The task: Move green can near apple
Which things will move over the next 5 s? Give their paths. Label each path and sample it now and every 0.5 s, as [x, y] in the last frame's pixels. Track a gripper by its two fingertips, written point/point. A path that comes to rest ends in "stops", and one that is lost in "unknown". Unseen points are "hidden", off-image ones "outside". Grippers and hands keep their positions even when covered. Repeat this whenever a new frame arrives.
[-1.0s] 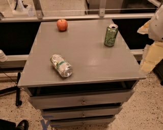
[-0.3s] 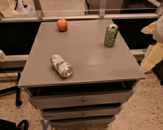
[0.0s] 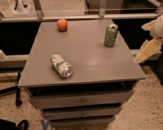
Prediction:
green soda can: [111, 36] [111, 36] [111, 36] [111, 36] [111, 36] [111, 36] [110, 33] [109, 29] [108, 25] [105, 25] [95, 22]
robot gripper: [134, 61]/[142, 27] [126, 51]/[139, 23] [119, 43]/[136, 20] [114, 38]/[132, 20] [110, 38]/[127, 22] [107, 39]/[118, 26] [105, 36]/[114, 26] [104, 31]/[112, 22] [103, 27]/[110, 18] [100, 27]/[107, 19] [91, 23]/[96, 15]

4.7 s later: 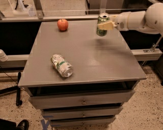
green soda can: [103, 24] [91, 20] [84, 18] [80, 20] [77, 21] [74, 23] [72, 23] [71, 23] stops
robot gripper: [98, 26]/[104, 18] [87, 22]/[92, 14] [79, 20]/[85, 12] [76, 21]/[81, 14] [73, 23]/[78, 15] [70, 23]/[75, 16] [67, 24]/[72, 17] [67, 25]/[73, 16] [66, 26]/[73, 15] [69, 27]/[78, 13] [80, 27]/[90, 13]

